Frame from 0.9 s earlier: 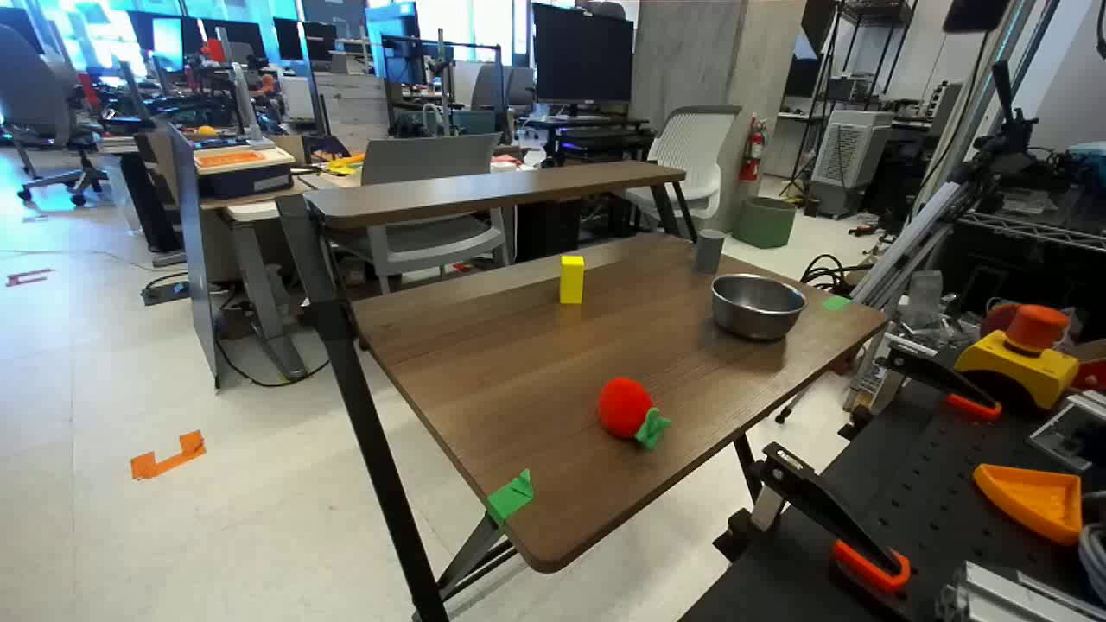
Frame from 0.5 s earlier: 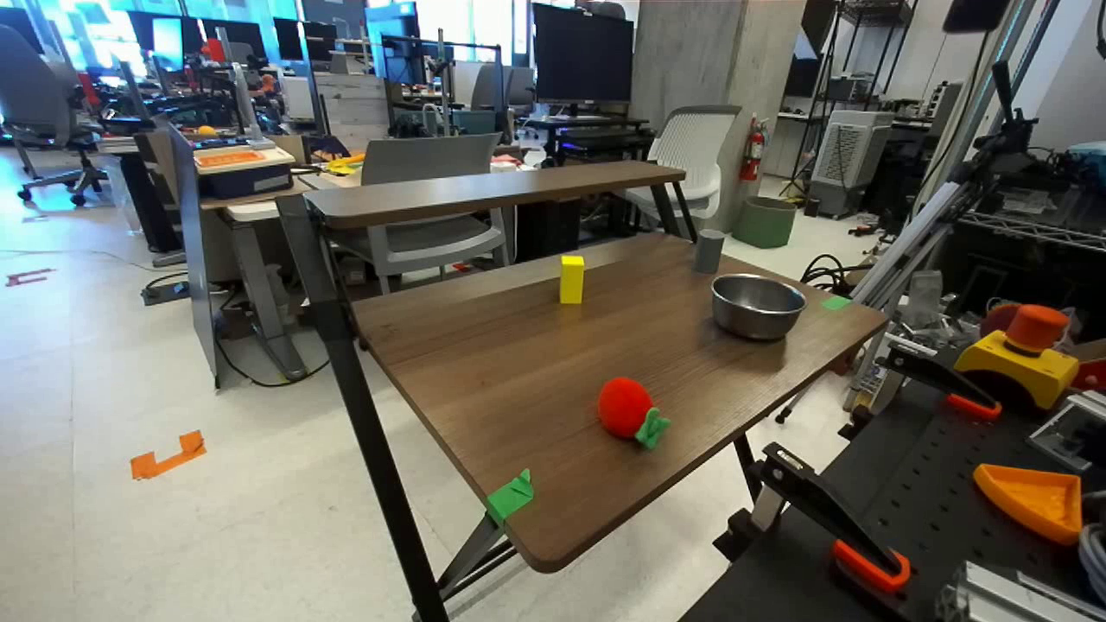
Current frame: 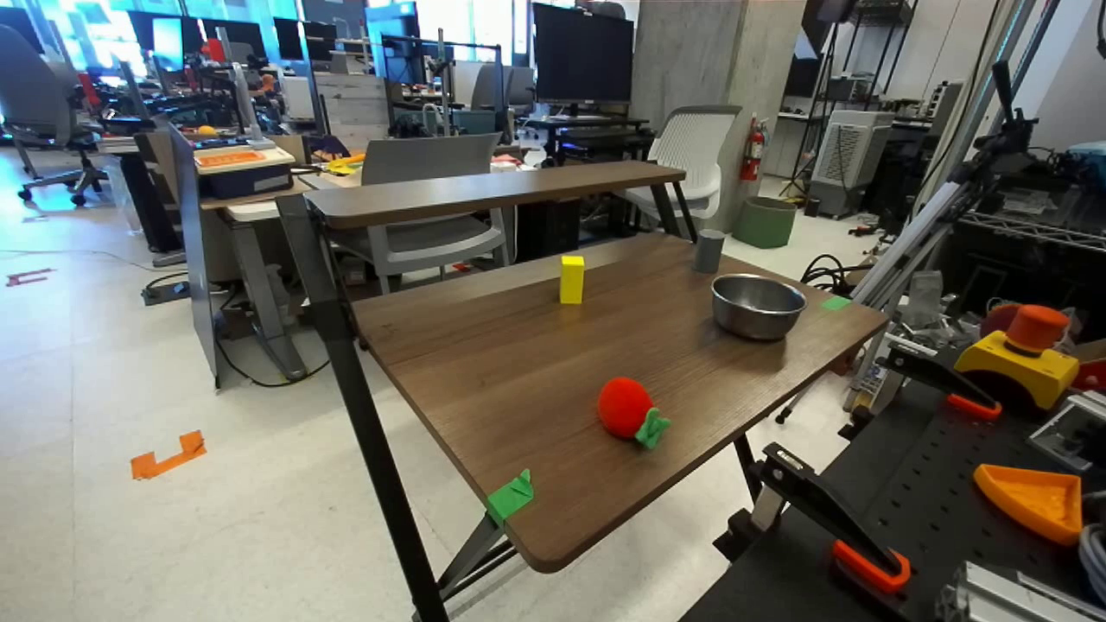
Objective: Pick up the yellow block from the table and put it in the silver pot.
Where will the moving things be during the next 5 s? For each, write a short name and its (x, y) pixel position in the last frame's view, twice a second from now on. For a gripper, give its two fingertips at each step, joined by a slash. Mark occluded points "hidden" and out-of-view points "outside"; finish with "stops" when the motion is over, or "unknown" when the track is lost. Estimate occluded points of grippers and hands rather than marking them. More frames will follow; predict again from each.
yellow block: (572, 280) (572, 280) (572, 280) (572, 280) (572, 280) (568, 277) (598, 252) (644, 216) (703, 194) (794, 209) (781, 234)
gripper: (826, 19)/outside (719, 114)/(640, 94) (655, 198)/(587, 189) (610, 236)/(545, 235) (601, 255)/(539, 258) (585, 274)/(554, 277) (561, 254)/(538, 254) (594, 194)/(569, 194) (730, 187)/(705, 190) (805, 209)/(782, 212) (789, 233)/(766, 235)

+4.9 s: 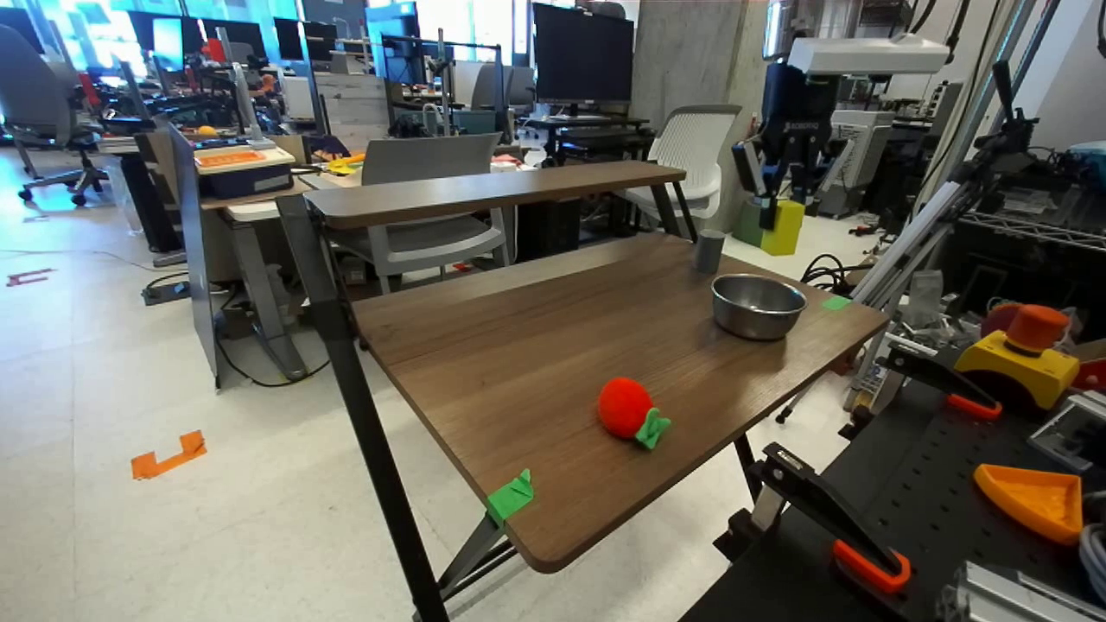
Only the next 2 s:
yellow block: (783, 228) (772, 270) (764, 283) (757, 294) (752, 302)
gripper: (792, 228)/(769, 230) (781, 270)/(757, 271) (773, 295)/(750, 298) (769, 291)/(739, 294) (784, 282)/(720, 288)

